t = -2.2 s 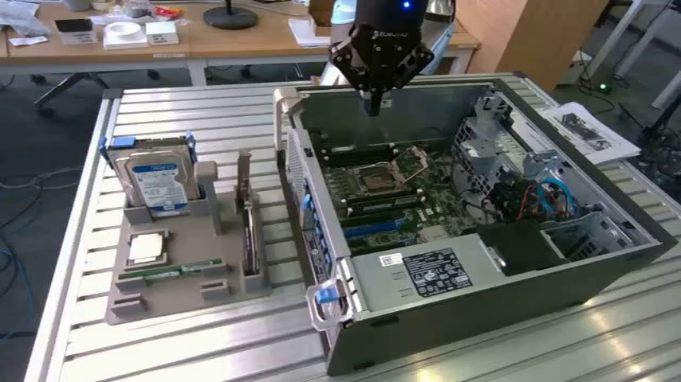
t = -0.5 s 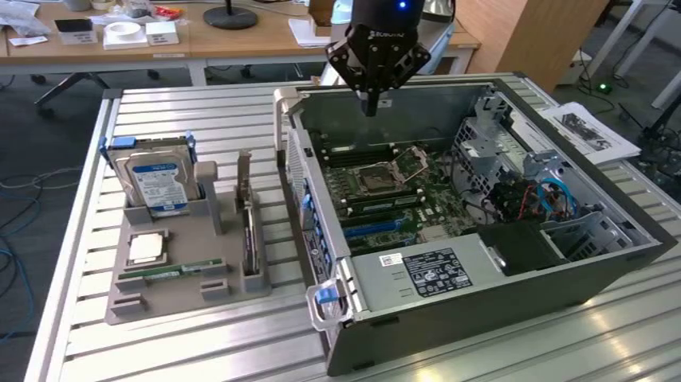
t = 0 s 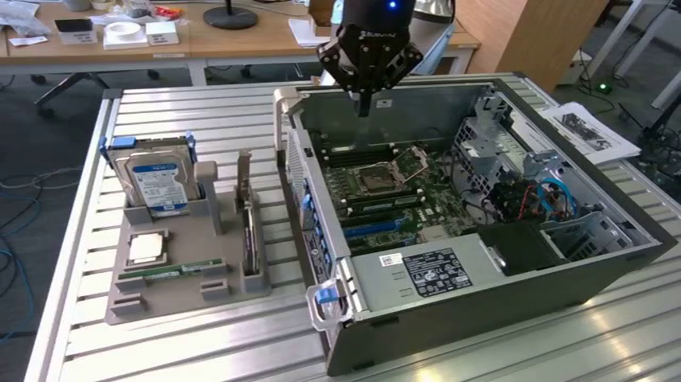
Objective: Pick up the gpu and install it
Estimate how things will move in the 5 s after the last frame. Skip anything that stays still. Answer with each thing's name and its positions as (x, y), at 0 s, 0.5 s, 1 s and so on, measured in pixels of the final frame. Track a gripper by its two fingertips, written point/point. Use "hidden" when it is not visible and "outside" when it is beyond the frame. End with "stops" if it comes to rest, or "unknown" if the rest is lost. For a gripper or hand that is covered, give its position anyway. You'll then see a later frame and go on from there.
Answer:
gripper: (360, 113)/(359, 113) (349, 114)/(349, 114) (340, 114)/(339, 115) (331, 115)/(331, 115) (325, 116)/(324, 116) (318, 116)/(318, 116) (313, 117)/(312, 117) (307, 117)/(307, 117) (301, 118)/(300, 118) (294, 118)/(294, 118) (287, 119)/(286, 119)

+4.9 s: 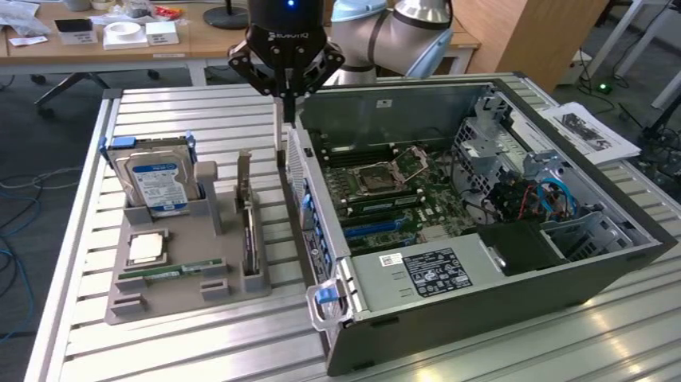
gripper: (288, 119)/(288, 119) (281, 119)/(280, 119) (271, 120)/(270, 120) (263, 121)/(262, 121) (254, 121)/(253, 121) (245, 122)/(244, 122) (237, 123)/(236, 123) (232, 123)/(232, 123) (232, 123)/(232, 123) (232, 125)/(231, 125) (231, 129)/(231, 129)

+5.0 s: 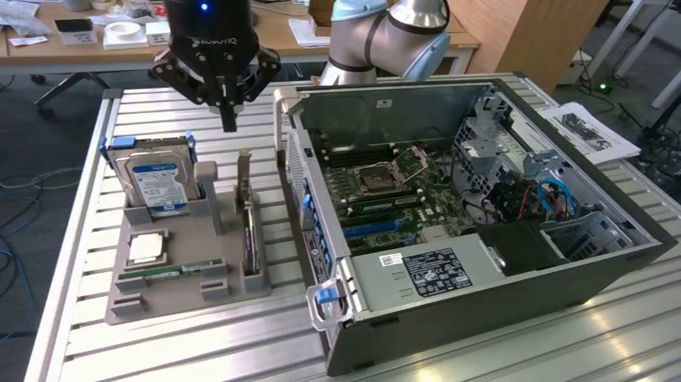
gripper: (231, 129)/(231, 129) (231, 133)/(230, 133) (230, 138)/(230, 138) (230, 143)/(229, 143) (230, 147)/(229, 147) (230, 151)/(229, 151) (230, 151)/(229, 151) (230, 151)/(229, 151) (230, 151)/(229, 151) (239, 150)/(220, 152) (247, 149)/(211, 151)

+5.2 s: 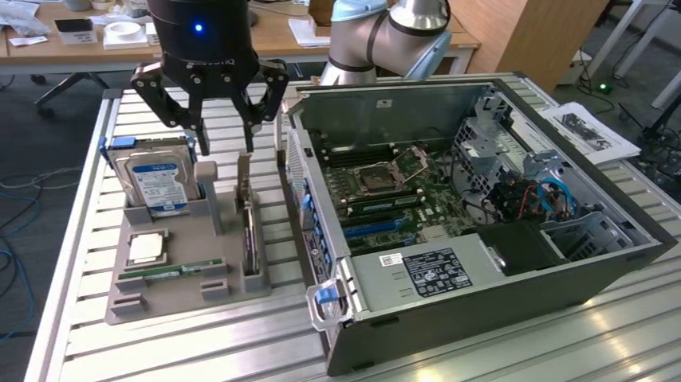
gripper: (249, 148)/(209, 151) (249, 152)/(210, 154) (249, 155)/(211, 158) (250, 159)/(212, 162) (250, 165)/(213, 168) (251, 170)/(214, 173) (252, 175)/(215, 178) (252, 180)/(216, 183) (252, 181)/(217, 185) (253, 184)/(217, 187) (253, 189)/(218, 192)

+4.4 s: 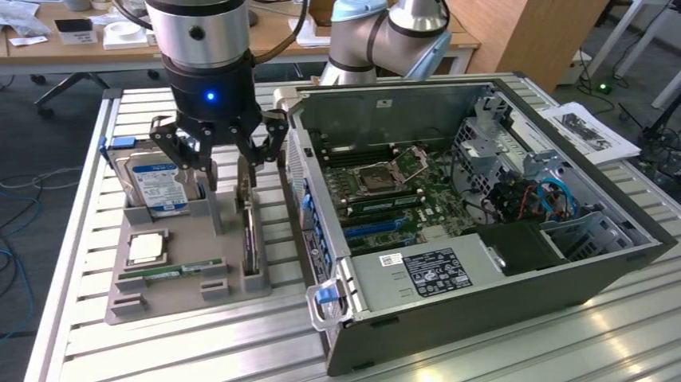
gripper: (253, 183)/(217, 186) (253, 188)/(218, 191) (254, 193)/(219, 196) (254, 197)/(220, 200) (255, 201)/(221, 204) (255, 204)/(222, 207) (258, 204)/(225, 208) (260, 205)/(227, 208) (260, 206)/(227, 209) (260, 210)/(228, 213) (261, 214)/(229, 217)

